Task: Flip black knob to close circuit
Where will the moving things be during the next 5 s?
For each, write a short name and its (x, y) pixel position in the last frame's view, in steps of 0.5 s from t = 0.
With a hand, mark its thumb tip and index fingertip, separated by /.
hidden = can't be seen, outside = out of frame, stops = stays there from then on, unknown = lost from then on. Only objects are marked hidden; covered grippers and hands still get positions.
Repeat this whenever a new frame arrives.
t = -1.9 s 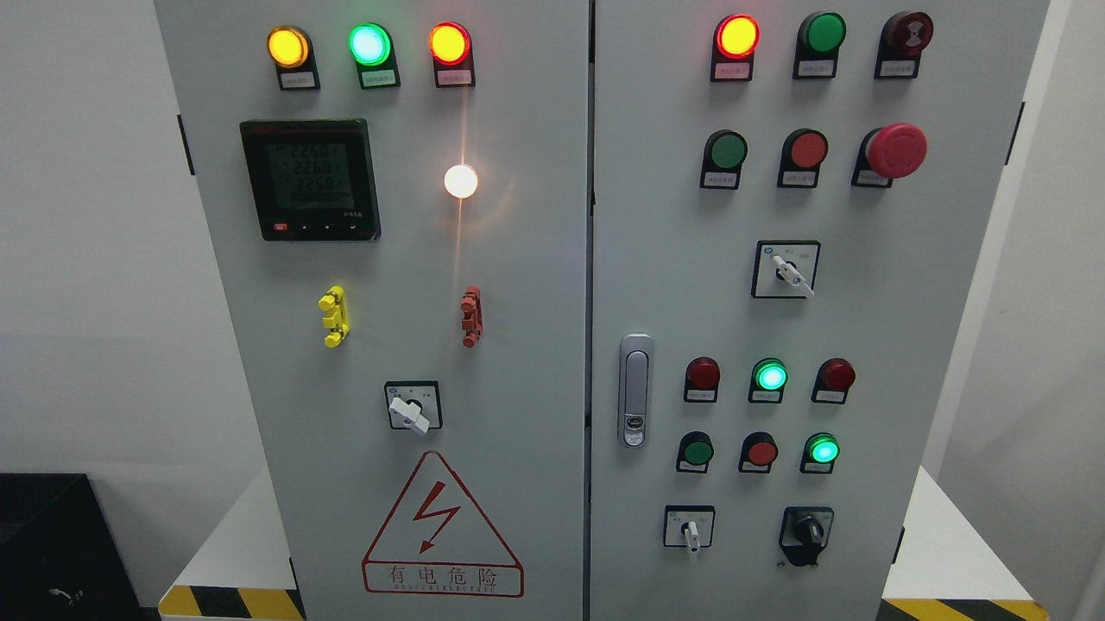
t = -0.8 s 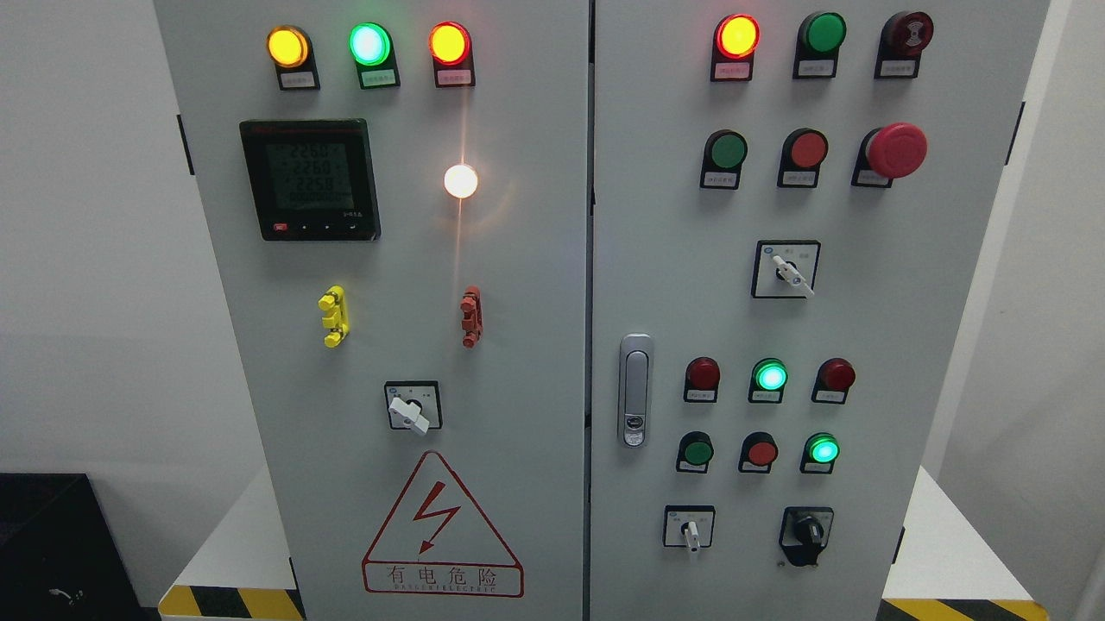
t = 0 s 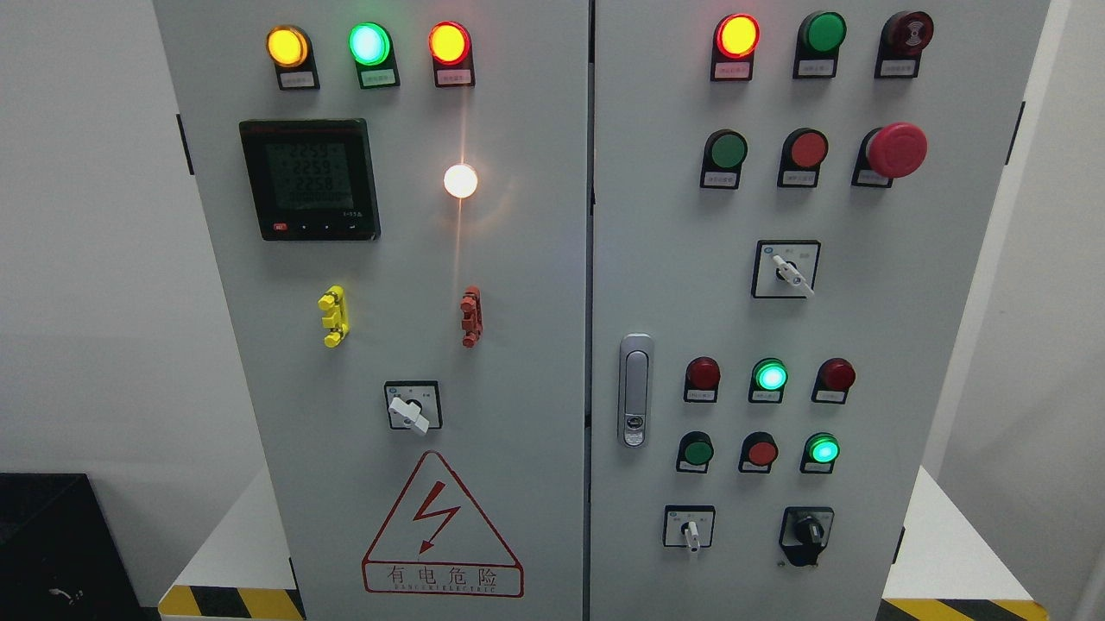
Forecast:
right robot hand: outside outside outside outside outside outside outside outside (784, 605)/(859, 596) (785, 579)/(859, 571) (788, 566)/(860, 563)

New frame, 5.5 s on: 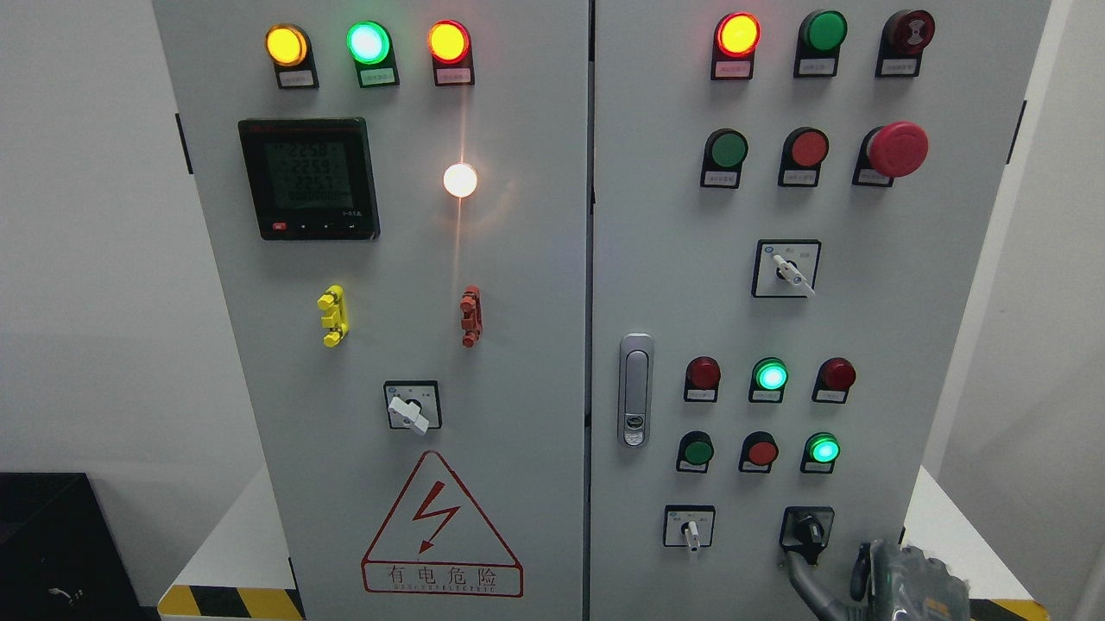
right robot hand: (791, 554)/(862, 554) (797, 556)/(868, 555) (803, 557)/(874, 553) (811, 557)/(881, 550) (815, 557)/(886, 548) (818, 557)/(888, 546) (818, 557)/(888, 545) (811, 555)/(881, 546) (799, 551)/(869, 547) (783, 561)/(855, 555) (780, 588)/(853, 581)

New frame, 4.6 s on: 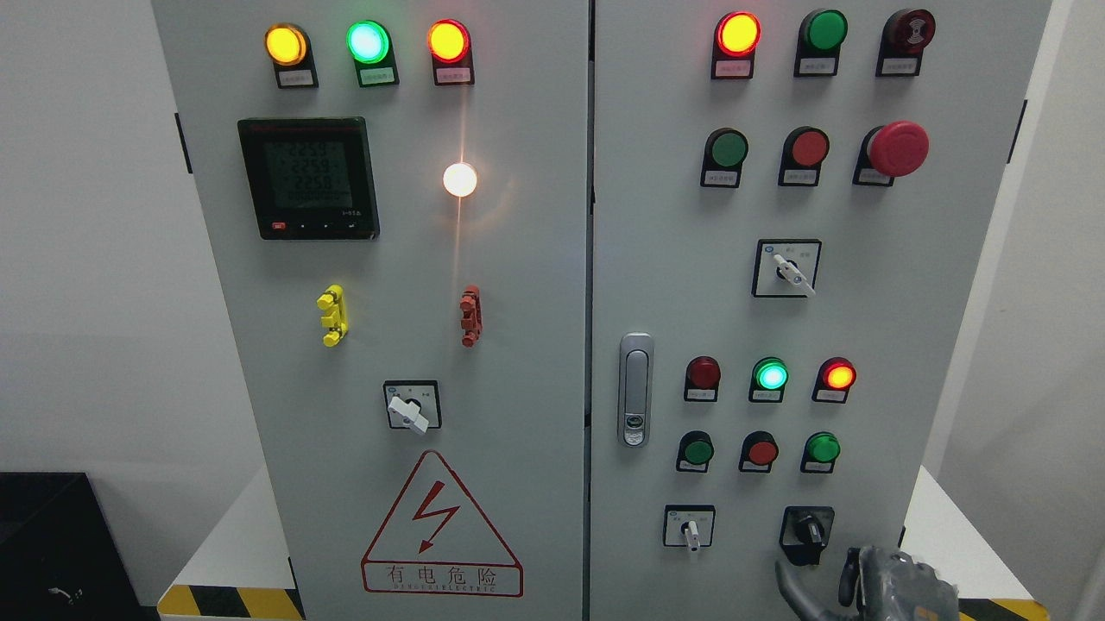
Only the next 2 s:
right robot hand: (779, 564)/(851, 557) (780, 595)/(853, 588) (785, 616)/(834, 595) (792, 619)/(831, 610) (805, 619)/(845, 614)

